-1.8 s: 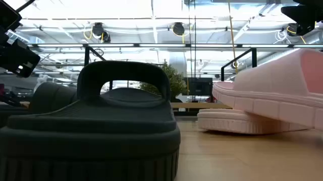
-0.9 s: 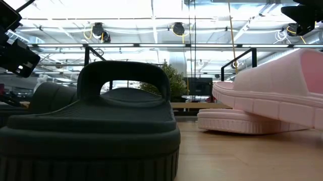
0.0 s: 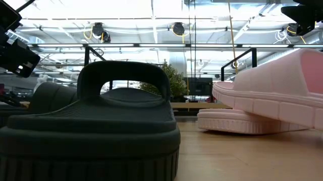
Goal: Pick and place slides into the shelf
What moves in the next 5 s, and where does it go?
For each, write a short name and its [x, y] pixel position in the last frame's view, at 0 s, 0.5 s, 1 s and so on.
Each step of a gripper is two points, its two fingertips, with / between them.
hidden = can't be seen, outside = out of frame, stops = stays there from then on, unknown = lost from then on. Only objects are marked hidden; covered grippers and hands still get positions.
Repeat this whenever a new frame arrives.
pink slide sandal: [285, 92] [285, 92] [285, 92] [285, 92] [285, 92] [285, 92] [285, 92] [285, 92] [284, 91] [281, 88] [274, 64]
robot's left gripper: [30, 53]/[3, 37] [30, 53]/[3, 37] [38, 38]/[14, 19] [39, 24]/[15, 1] [40, 19]/outside [39, 17]/outside [40, 18]/outside [40, 18]/outside [46, 22]/outside stops
robot's right gripper: outside/[287, 3] outside/[287, 6] outside outside outside outside outside outside/[306, 42] [321, 57]/[289, 58] [307, 56]/[290, 56] [284, 24]/[283, 25]

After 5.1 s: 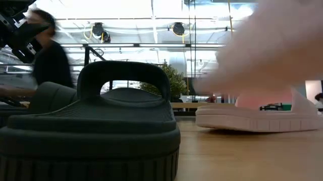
pink slide sandal: [273, 53] [209, 7] [216, 40] [223, 68] [217, 75] [215, 79] [219, 90] [219, 90] [219, 92] stops
robot's right gripper: outside outside [212, 27]/[212, 27] [218, 52]/[218, 52] [211, 54]/[211, 54] [208, 60]/[208, 60] [214, 73]/[214, 73] [214, 74]/[214, 74] [214, 76]/[214, 75] [213, 76]/[213, 75] [211, 78]/[208, 72]

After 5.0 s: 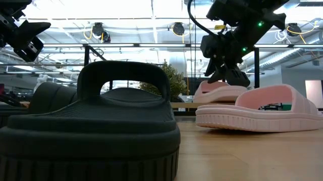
robot's left gripper: [47, 22]/outside [47, 22]/outside [47, 22]/outside [51, 13]/outside outside outside [240, 0]/outside [248, 45]/[259, 47] [246, 68]/[255, 74] [232, 66]/[240, 74] [161, 18]/[166, 22]
robot's right gripper: [211, 78]/[208, 72] [201, 71]/[200, 65] [193, 56]/[191, 49] outside outside outside outside outside outside outside outside

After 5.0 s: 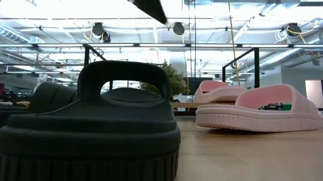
robot's left gripper: [161, 18]/[166, 22] outside outside stops
robot's right gripper: outside outside outside outside outside outside outside/[322, 32] [300, 63]/[300, 78] [292, 78]/[294, 91] [298, 89]/[302, 101] [292, 91]/[296, 103]

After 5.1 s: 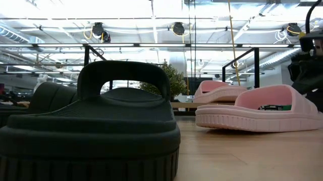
pink slide sandal: [262, 111] [261, 111] [260, 111] [260, 111] [259, 111] [259, 111] [259, 111] [259, 111] [259, 111] [268, 103] [263, 73]
robot's right gripper: [290, 89]/[294, 101] [289, 91]/[294, 103] [289, 87]/[292, 99] [289, 87]/[292, 99] [289, 87]/[292, 99] [289, 87]/[292, 99] [289, 87]/[292, 99] [289, 87]/[292, 99] [290, 92]/[290, 93] [292, 56]/[292, 56] [307, 6]/[307, 6]

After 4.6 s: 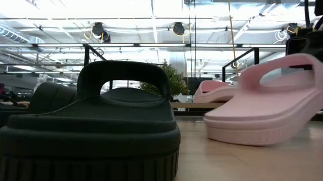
pink slide sandal: [270, 102] [262, 66] [253, 31] [246, 3] [247, 2] [245, 2] [240, 2] [236, 2] [236, 4] [228, 5] [192, 7]
robot's right gripper: [297, 52]/[297, 52] outside outside outside outside outside outside outside outside outside outside

